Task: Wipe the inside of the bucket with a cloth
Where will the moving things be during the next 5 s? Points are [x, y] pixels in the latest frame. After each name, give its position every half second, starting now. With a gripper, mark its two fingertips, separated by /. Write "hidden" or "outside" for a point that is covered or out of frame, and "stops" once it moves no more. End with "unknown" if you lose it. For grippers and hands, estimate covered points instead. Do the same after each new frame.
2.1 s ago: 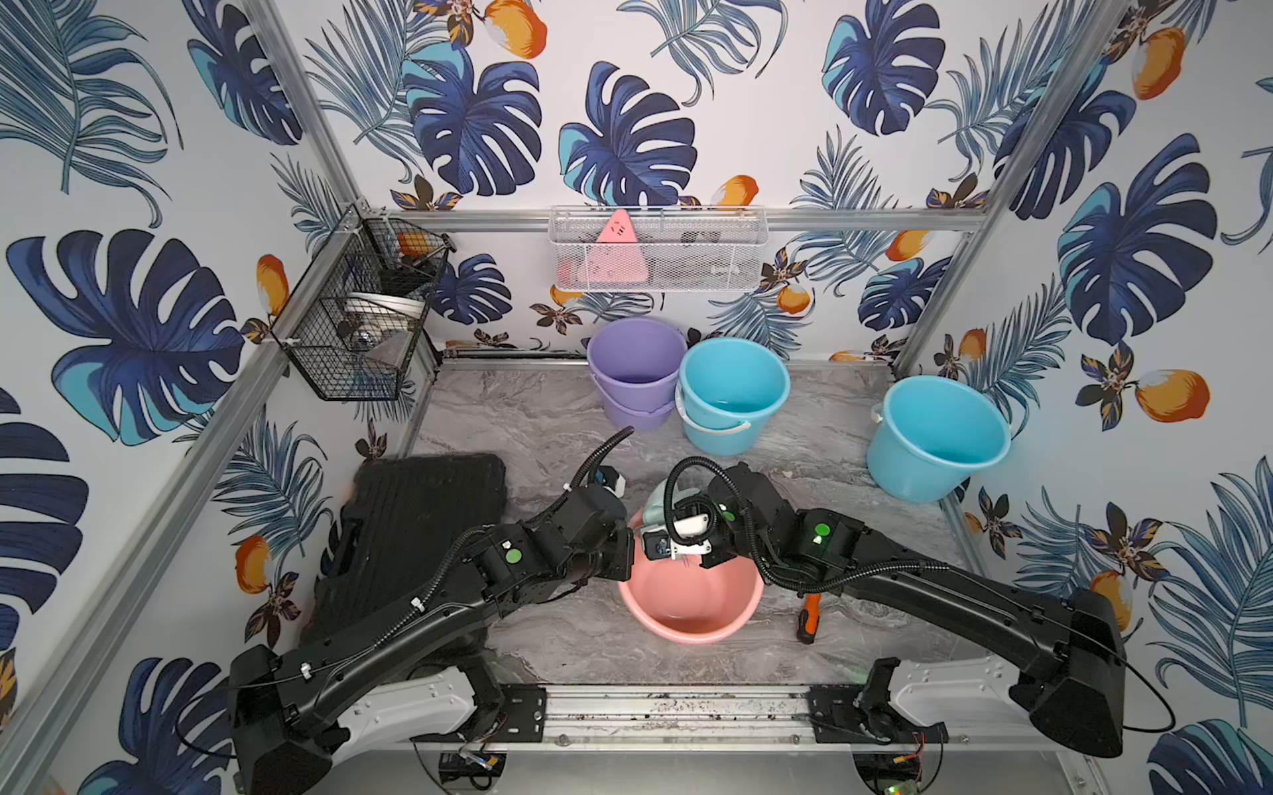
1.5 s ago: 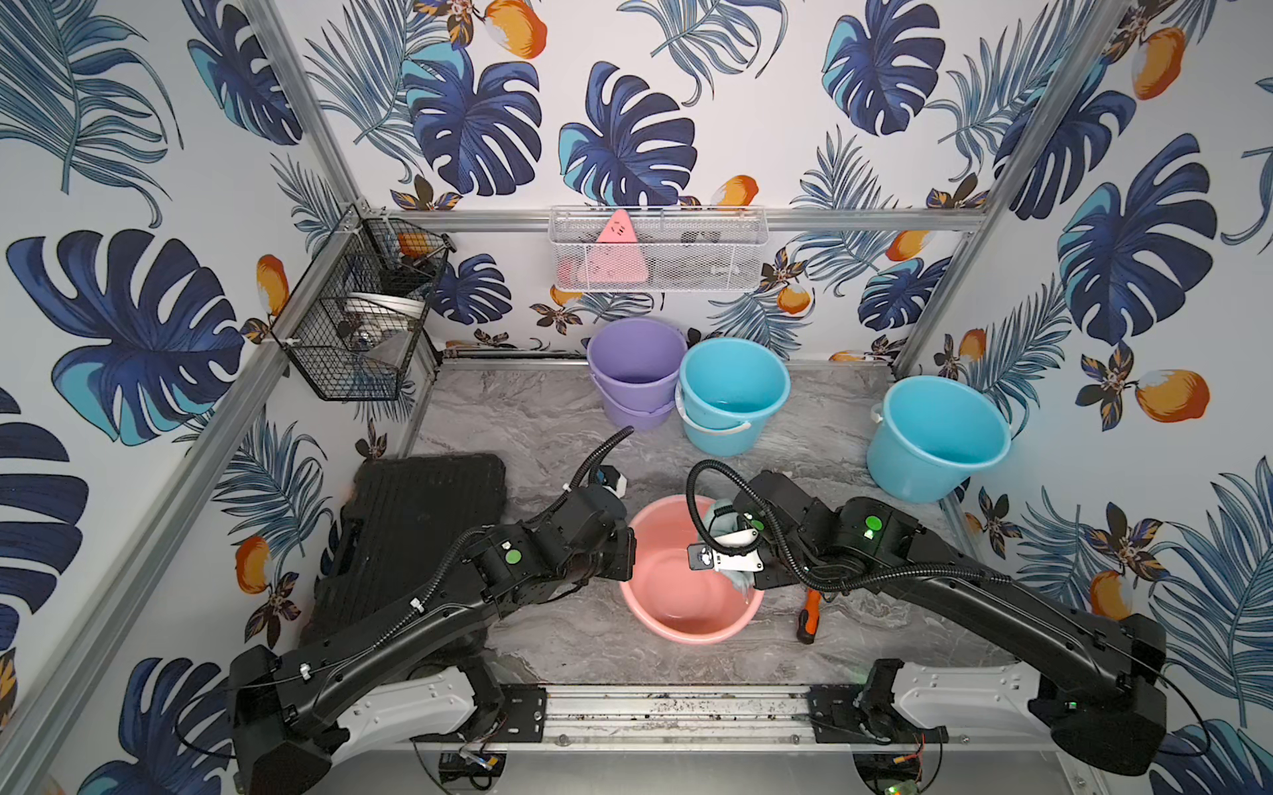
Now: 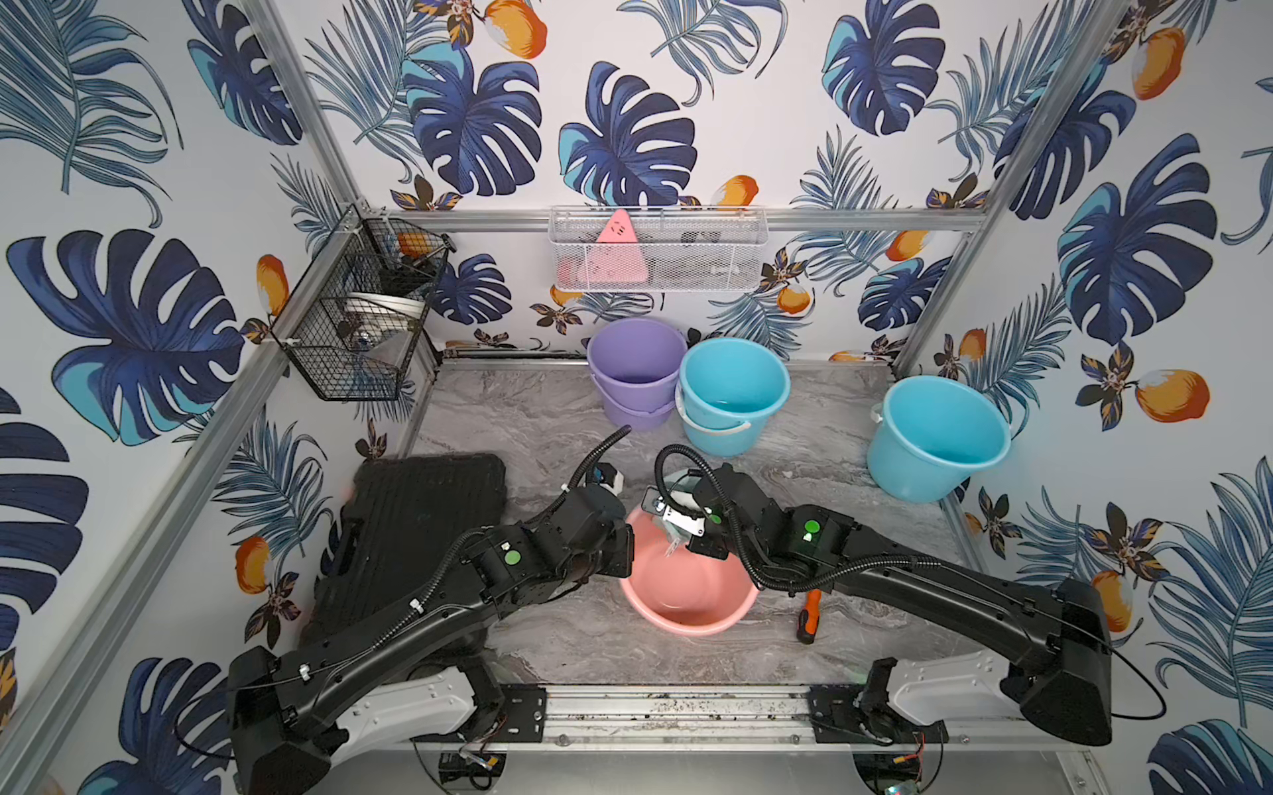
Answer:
pink bucket: [690, 564] [694, 568] [690, 570] [690, 568] [691, 566] [692, 566] [687, 559] [682, 551] [631, 512] [566, 459] [533, 420]
mint green cloth: [678, 513] [724, 560] [694, 606] [674, 552] [685, 513] [727, 547] [703, 544] [671, 525] [701, 493] [740, 474] [747, 477]
robot's left gripper: [627, 539]/[634, 540] [631, 540]/[639, 541] [631, 543]/[638, 544] [631, 543]/[638, 544] [628, 538]/[635, 539] [628, 540]/[636, 541] [630, 540]/[638, 541] [624, 538]/[632, 539] [564, 508]/[571, 505] [514, 477]/[520, 471] [485, 448]/[488, 441]
robot's right gripper: [685, 503]/[687, 498] [740, 546]/[740, 541] [704, 606]/[704, 600] [651, 543]/[653, 538] [691, 504]/[693, 499] [745, 541]/[746, 536] [715, 604]/[716, 598] [651, 554]/[654, 550] [717, 481]/[722, 478] [746, 475]/[751, 471] [761, 476]/[765, 473]

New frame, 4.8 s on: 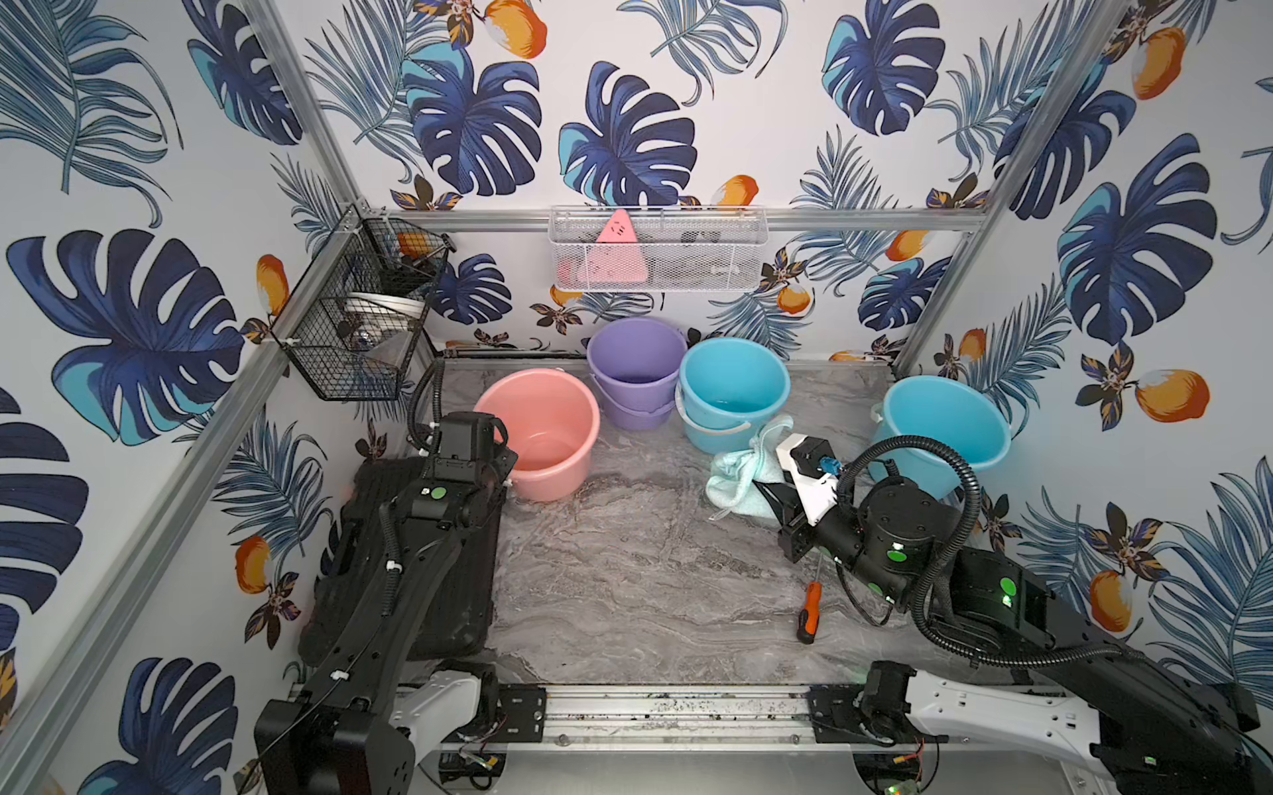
pink bucket: [537, 431] [528, 406] [524, 388] [525, 387] [520, 389] stops
mint green cloth: [748, 475] [747, 479] [747, 481] [752, 482] [758, 484] [763, 484] [766, 482] [766, 480] [767, 479] [775, 478] [781, 477]
robot's left gripper: [491, 462]/[495, 456] [485, 432]/[488, 426] [497, 411]/[499, 404] [498, 408]/[500, 402] [492, 408]/[494, 401] [490, 410]/[494, 398] [487, 415]/[493, 391] [538, 396]/[546, 372] [608, 402]/[618, 378] [621, 394]/[630, 373] [619, 406]/[624, 393]
robot's right gripper: [754, 475]/[758, 471] [758, 478]/[762, 474] [750, 483]/[754, 479] [756, 483]/[760, 479] [763, 487]/[768, 483] [771, 484]/[776, 480] [771, 484]/[775, 480] [769, 484]/[773, 480] [774, 479]/[779, 475] [785, 476]/[789, 472] [787, 478]/[792, 474]

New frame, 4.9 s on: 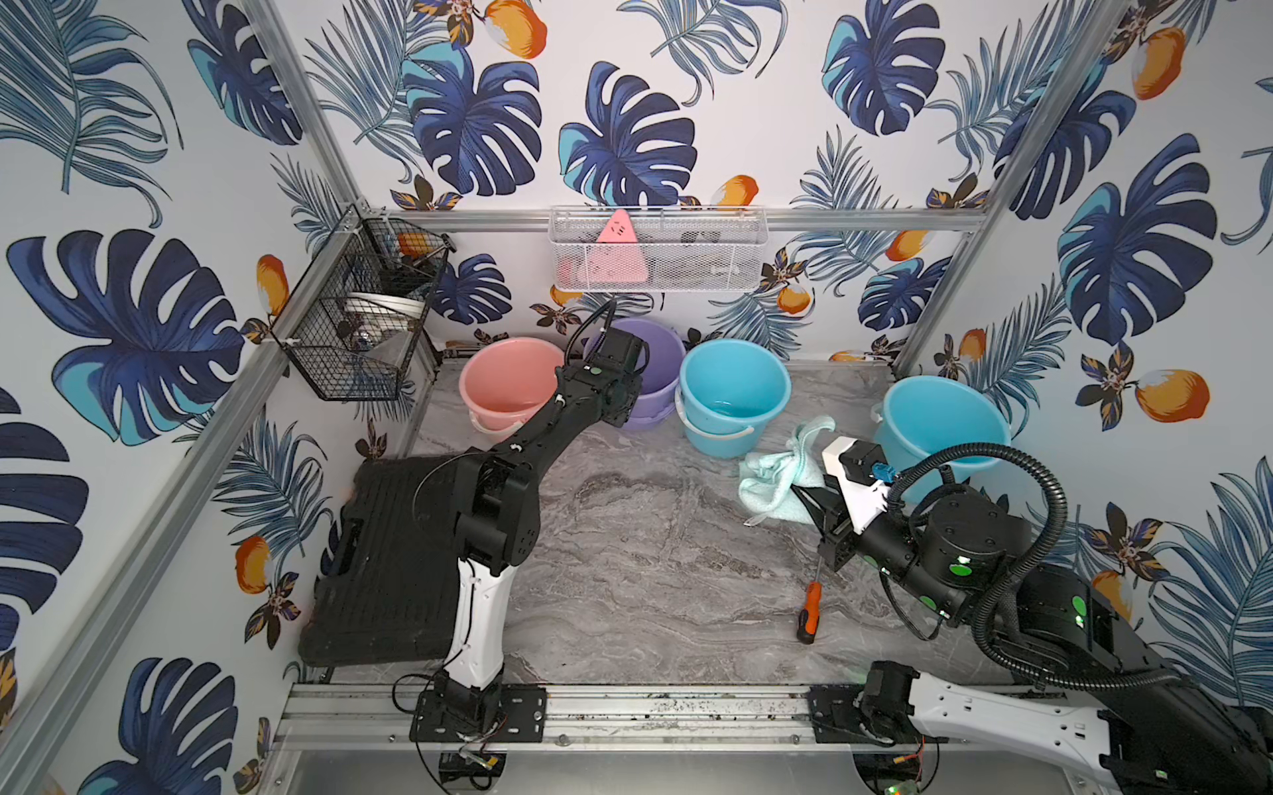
purple bucket: [634, 372] [633, 371] [631, 370] [632, 374] [636, 397] [646, 474] [656, 551] [674, 581] stops
mint green cloth: [782, 477] [778, 478] [773, 479] [769, 478] [762, 476] [735, 483] [708, 490] [679, 546] [662, 578] [653, 564] [651, 553]
robot's left gripper: [619, 405]/[625, 391] [611, 401]/[613, 396] [609, 402]/[611, 397] [604, 409]/[606, 404] [602, 431]/[605, 426] [596, 476]/[601, 473] [595, 546]/[601, 546] [619, 568]/[625, 569] stops
robot's right gripper: [788, 478]/[792, 474] [785, 478]/[789, 474] [782, 478]/[787, 474] [775, 480]/[779, 476] [778, 473]/[782, 469] [765, 456]/[769, 452] [715, 491]/[719, 487] [684, 556]/[687, 553] [664, 582]/[667, 580] [645, 558]/[649, 555] [662, 540]/[665, 537]

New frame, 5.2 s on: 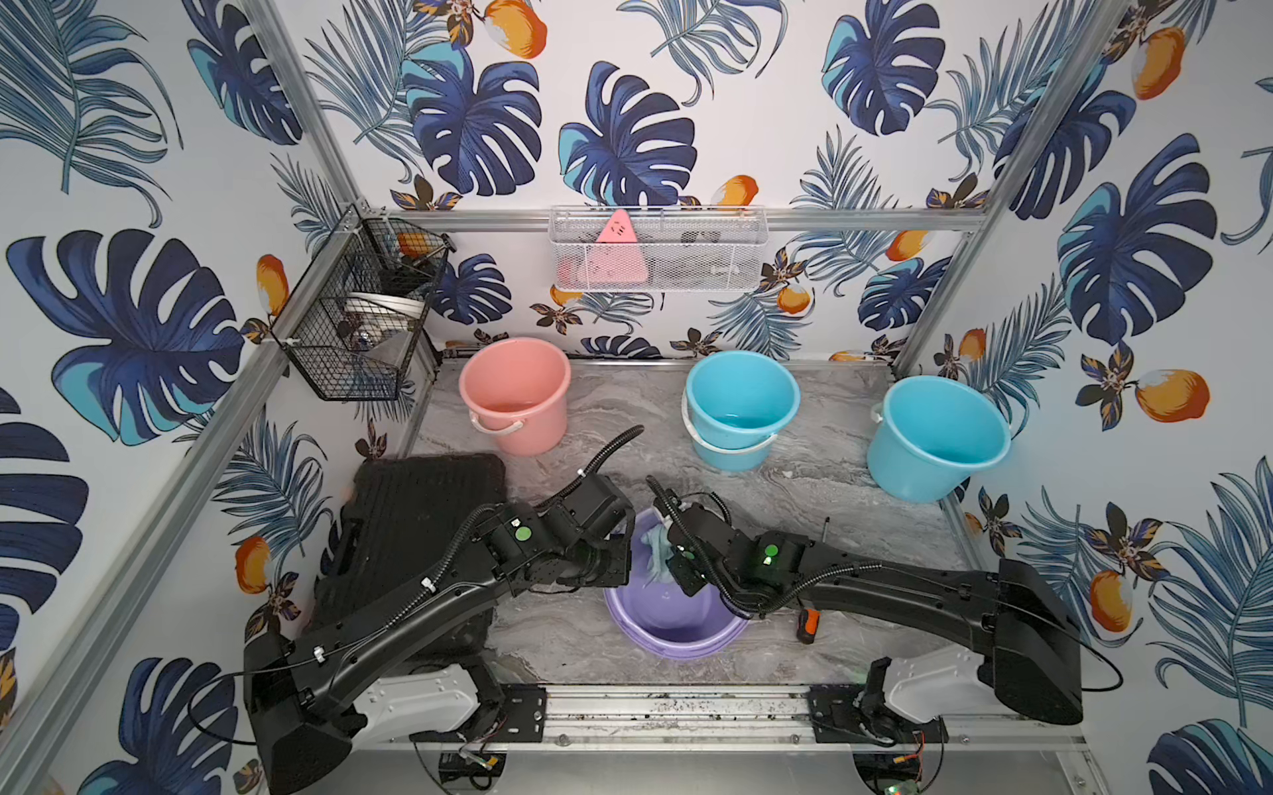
mint green cloth: [666, 553] [680, 602] [654, 586] [670, 556] [684, 586] [660, 624] [650, 571] [672, 574] [682, 618] [655, 606] [670, 587]
robot's right gripper: [676, 548]/[680, 545] [684, 596]/[687, 592] [653, 586]/[656, 582] [680, 544]/[682, 540] [701, 586]/[701, 581] [662, 623]/[662, 618] [655, 560]/[657, 556] [690, 567]/[690, 562] [690, 617]/[689, 612] [656, 600]/[656, 595] [669, 554]/[670, 549]

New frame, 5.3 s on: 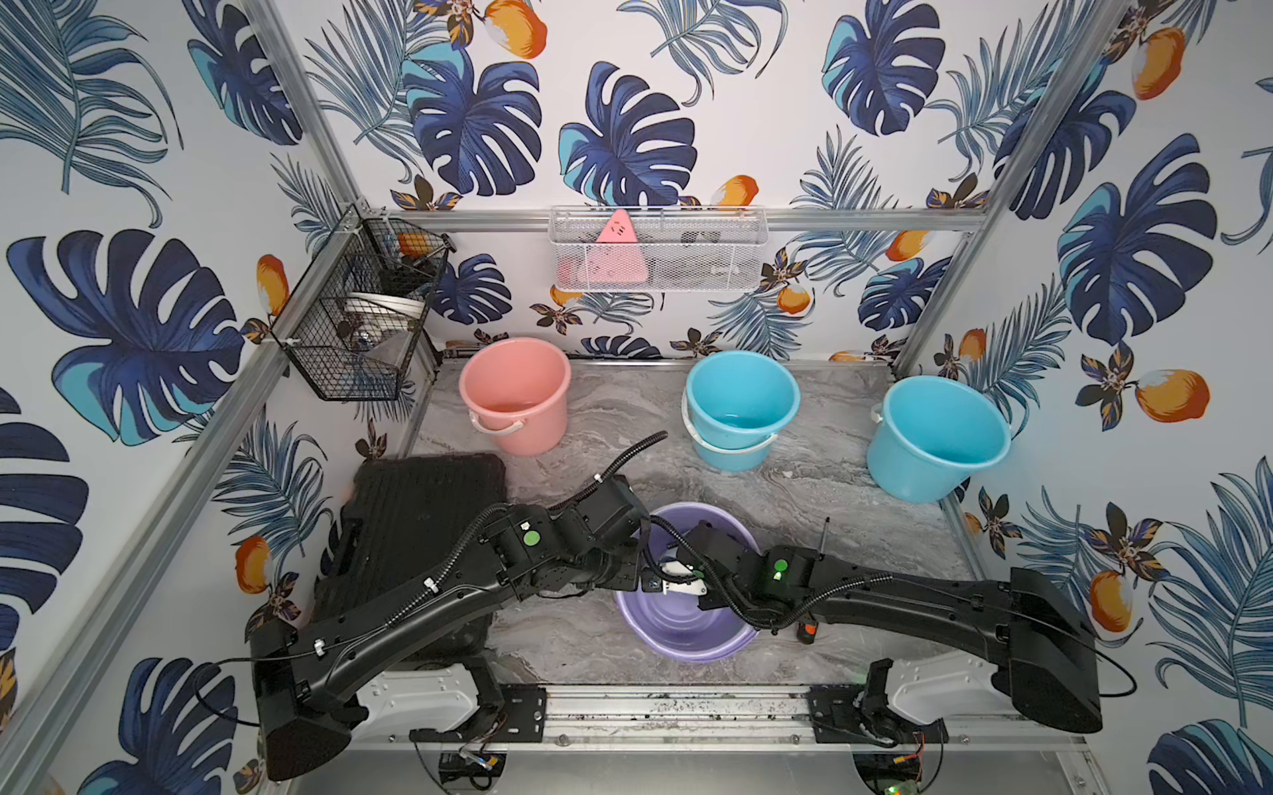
purple bucket: [688, 582] [693, 598] [696, 607] [685, 599] stops
mint green cloth: [680, 574] [687, 601] [680, 635] [666, 593] [674, 547] [672, 572] [668, 577] [682, 548] [686, 554] [665, 593] [665, 589]
robot's right gripper: [693, 561]/[693, 556] [702, 606]/[701, 601] [683, 641]/[681, 636] [663, 589]/[663, 584] [672, 543]/[673, 537] [678, 559]/[677, 555] [672, 569]/[671, 565] [694, 538]/[693, 533] [703, 542]/[701, 537] [684, 577]/[682, 573] [683, 586]/[681, 582]

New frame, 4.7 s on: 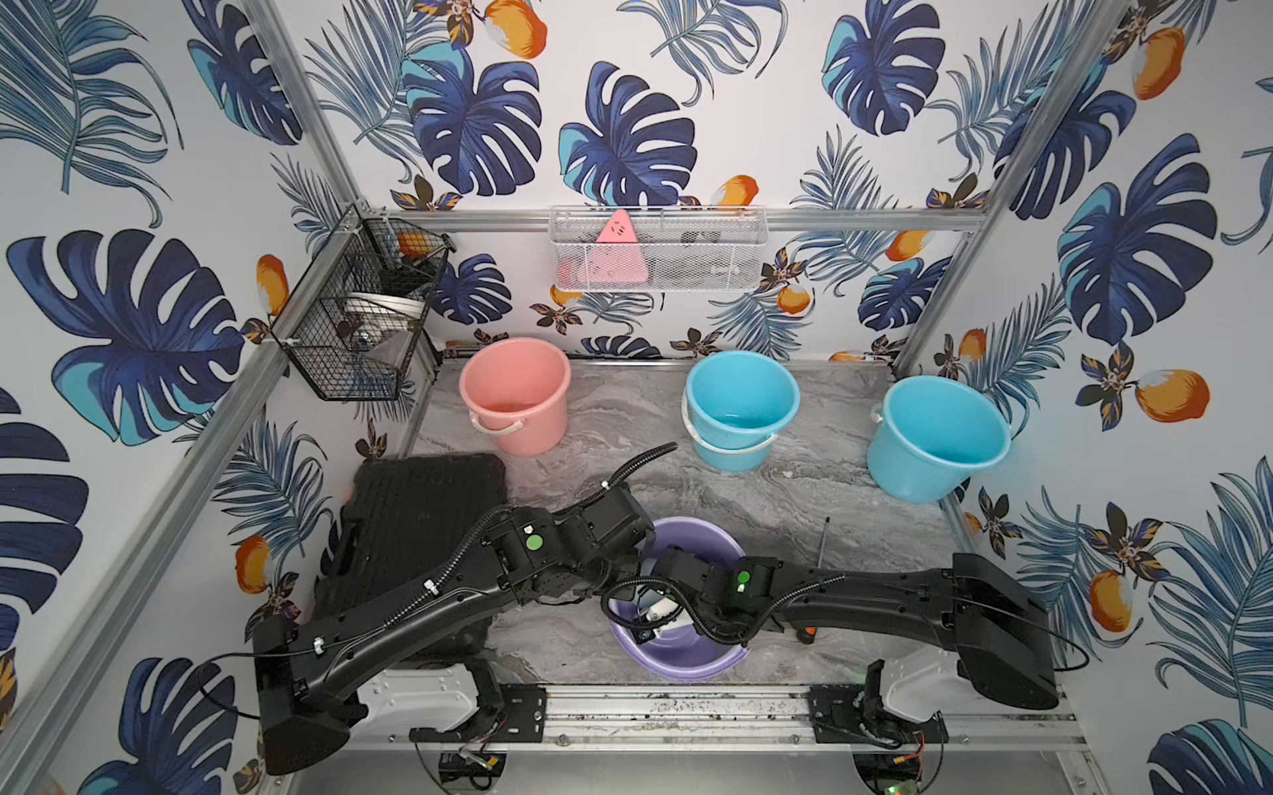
mint green cloth: [660, 602] [667, 582] [697, 556] [701, 554] [708, 596] [690, 611] [675, 609] [678, 593] [676, 597] [668, 606] [664, 600]
robot's right gripper: [683, 587]/[681, 583] [687, 580]/[686, 575] [712, 564]/[711, 558] [715, 549]/[718, 545] [713, 594]/[718, 591] [695, 603]/[700, 601] [675, 600]/[679, 598] [685, 585]/[690, 584] [674, 610]/[678, 609] [667, 614]/[672, 614] [668, 594]/[673, 594]

